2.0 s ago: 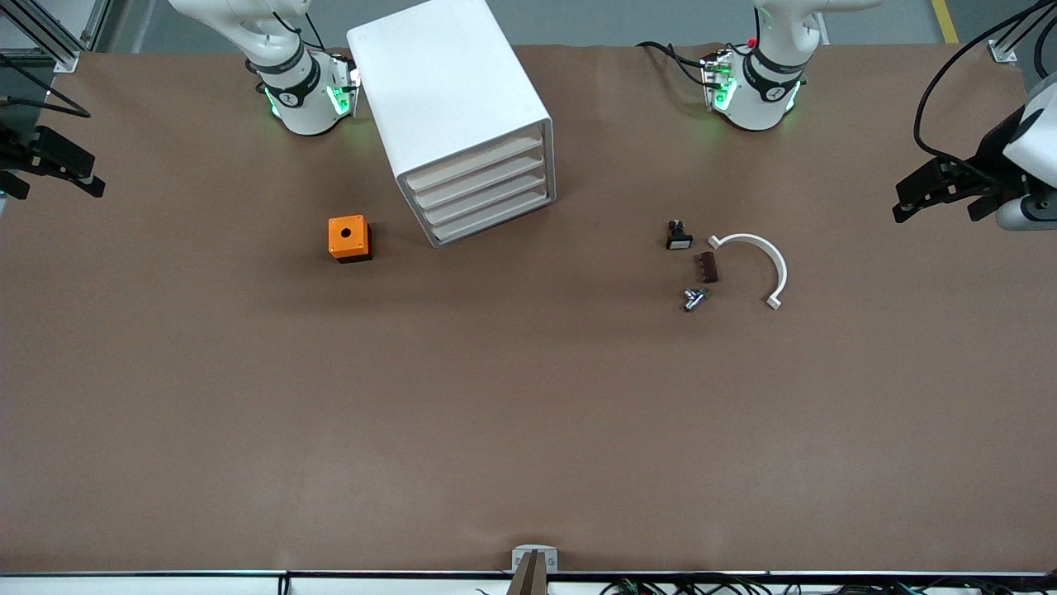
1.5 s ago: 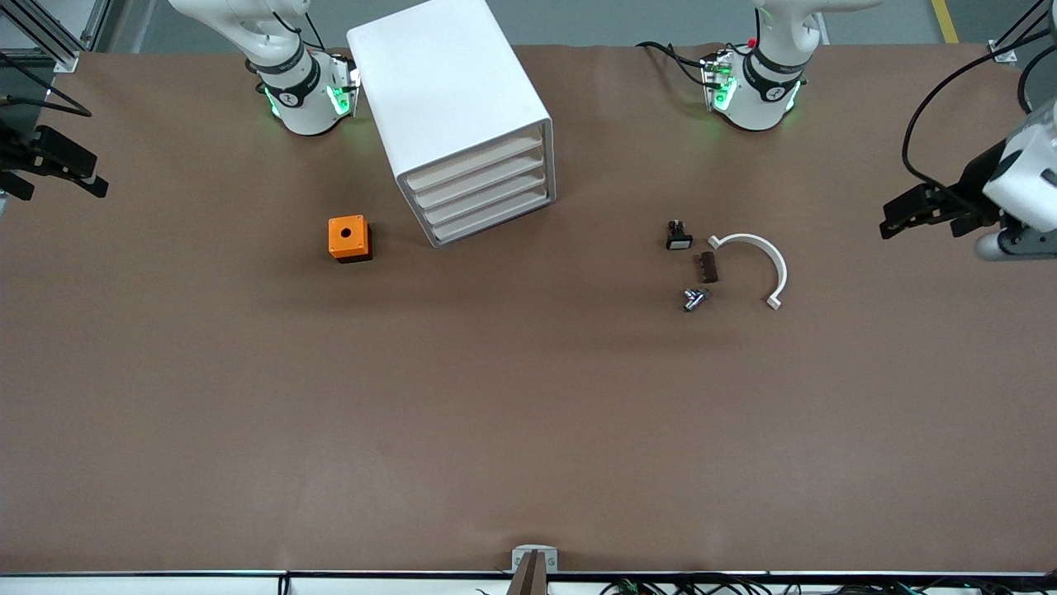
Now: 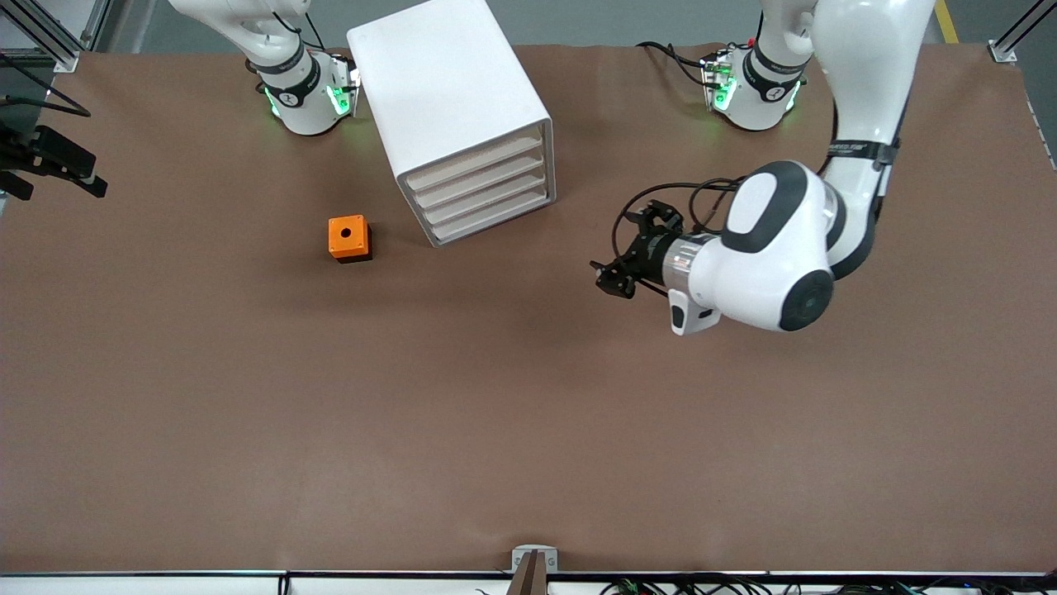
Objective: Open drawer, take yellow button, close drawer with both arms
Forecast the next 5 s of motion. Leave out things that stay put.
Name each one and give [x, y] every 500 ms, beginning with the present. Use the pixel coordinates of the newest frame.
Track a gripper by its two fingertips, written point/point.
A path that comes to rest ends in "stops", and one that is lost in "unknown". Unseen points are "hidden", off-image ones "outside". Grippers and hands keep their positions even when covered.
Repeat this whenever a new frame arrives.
white top drawer: [454, 107] [454, 107] [454, 107] [454, 107] [454, 107] [454, 108] [460, 123] [466, 139] [479, 173] [484, 181] [484, 182]
yellow push button: hidden hidden hidden hidden hidden hidden hidden [494, 150] [507, 184] [512, 193] [512, 193]
robot's left gripper: [594, 263]/[623, 218] [556, 230]/[568, 183] [545, 211]/[547, 179] [529, 182]/[530, 164] [521, 157]/[519, 140] [518, 133]/[517, 126] [519, 131]/[518, 129] [529, 149]/[529, 147] [542, 189]/[542, 186] [546, 209]/[546, 194] [562, 256]/[578, 216]
robot's right gripper: [33, 194]/[102, 191] [33, 194]/[102, 191] [27, 193]/[98, 191] [25, 192]/[96, 191] [27, 192]/[98, 190] [27, 192]/[98, 190] [25, 192]/[96, 190] [21, 192]/[92, 191] [45, 213]/[113, 211] [87, 267]/[148, 266] [115, 270]/[173, 279]

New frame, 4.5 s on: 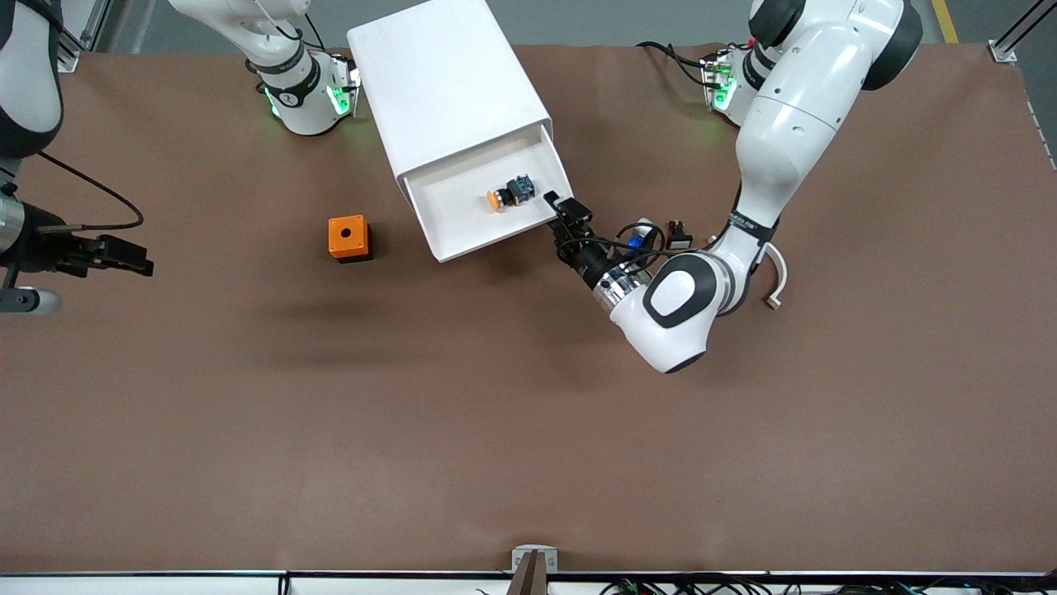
yellow push button: [512, 193] [512, 193] [512, 193] [512, 193] [512, 193] [512, 193] [512, 194] [514, 196] [515, 197] [511, 198] [423, 243]
robot's left gripper: [545, 211]/[547, 194] [563, 258]/[580, 217] [590, 295]/[620, 251] [629, 320]/[665, 284] [627, 361]/[671, 332] [627, 362]/[672, 336] [626, 360]/[671, 334] [625, 360]/[671, 333] [620, 357]/[666, 331] [615, 354]/[661, 329] [598, 341]/[645, 318]
robot's right gripper: [87, 269]/[148, 268] [121, 269]/[178, 279] [231, 230]/[278, 258] [344, 190]/[385, 227] [433, 168]/[470, 203] [468, 167]/[503, 201] [490, 173]/[522, 207] [492, 176]/[523, 208] [498, 181]/[522, 205] [502, 191]/[516, 205] [428, 229]/[446, 242]

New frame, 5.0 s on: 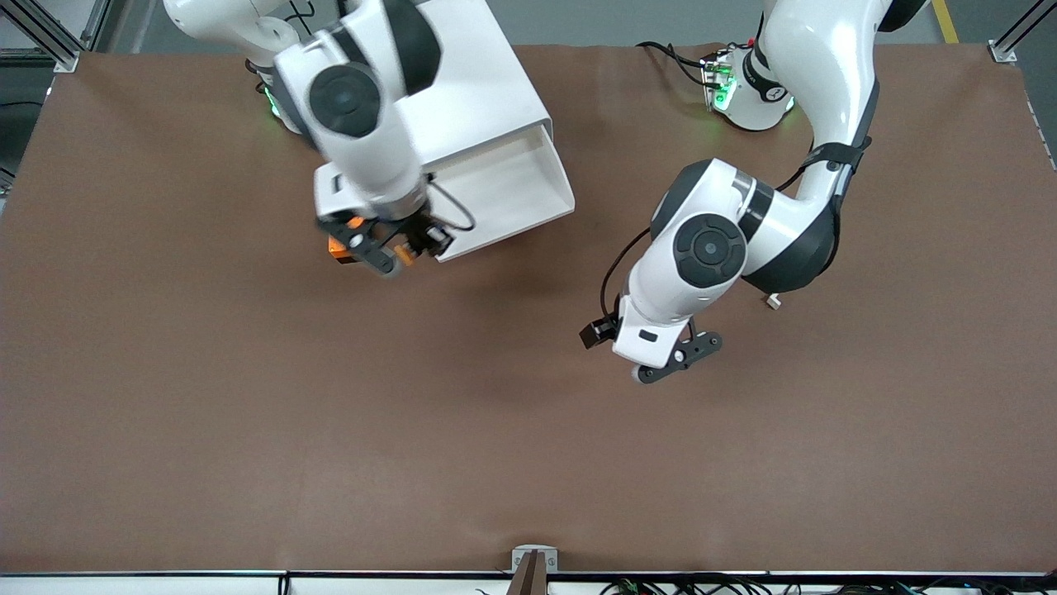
white top drawer: [484, 182] [484, 182] [484, 182] [484, 182] [479, 169] [468, 141] [462, 127] [457, 117] [456, 114] stops
yellow push button: [416, 246] [286, 312] [232, 354] [223, 371] [229, 377] stops
robot's left gripper: [596, 339]/[642, 317] [548, 302]/[597, 286] [524, 279]/[573, 267] [503, 258]/[551, 249] [489, 240]/[536, 233] [468, 208]/[515, 203] [463, 198]/[509, 193] [459, 187]/[505, 181] [461, 192]/[507, 186] [524, 259]/[571, 241] [593, 291]/[637, 264]
robot's right gripper: [418, 235]/[436, 248] [254, 313]/[276, 319] [222, 352]/[242, 354] [215, 369]/[234, 369] [220, 376]/[240, 375] [187, 372]/[233, 369] [145, 331]/[197, 333] [100, 283]/[157, 286] [65, 254]/[128, 258] [55, 250]/[119, 255] [44, 241]/[109, 246]

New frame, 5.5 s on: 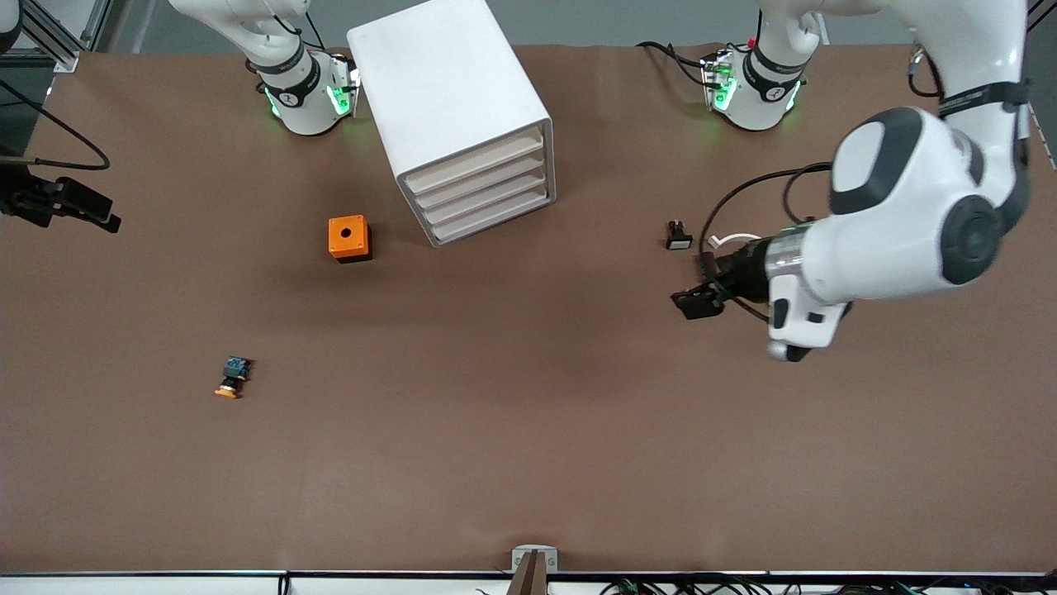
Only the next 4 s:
robot's left gripper: [674, 300]/[714, 266] [772, 280]/[824, 262] [839, 256]/[897, 249] [839, 226]/[898, 221] [848, 226]/[906, 221] [859, 240]/[919, 236] [874, 260]/[935, 255] [880, 261]/[943, 256] [885, 257]/[949, 252]

